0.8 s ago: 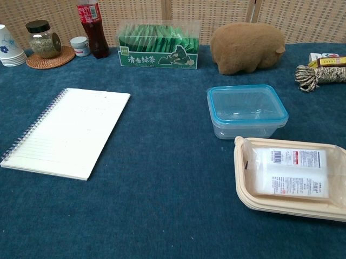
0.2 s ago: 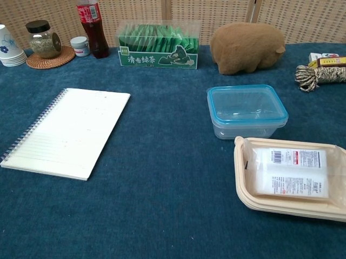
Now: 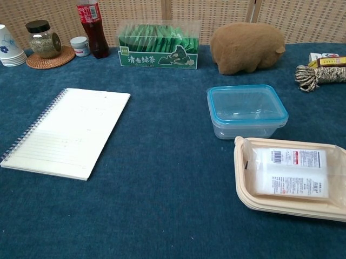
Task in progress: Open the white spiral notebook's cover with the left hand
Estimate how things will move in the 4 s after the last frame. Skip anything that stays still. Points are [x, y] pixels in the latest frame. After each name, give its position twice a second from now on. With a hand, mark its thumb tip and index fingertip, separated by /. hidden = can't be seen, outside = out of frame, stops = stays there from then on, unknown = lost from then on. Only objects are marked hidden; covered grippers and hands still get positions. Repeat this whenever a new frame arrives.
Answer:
white spiral notebook: [69, 133] [69, 133] [69, 133] [69, 132] [69, 129] [67, 123] [66, 117] [53, 106] [53, 113]
left robot hand: outside [25, 182]/[62, 124] [57, 183]/[89, 133] [68, 179]/[96, 131] [75, 173]/[98, 125] [71, 158]/[87, 108] [59, 140]/[63, 86] outside outside

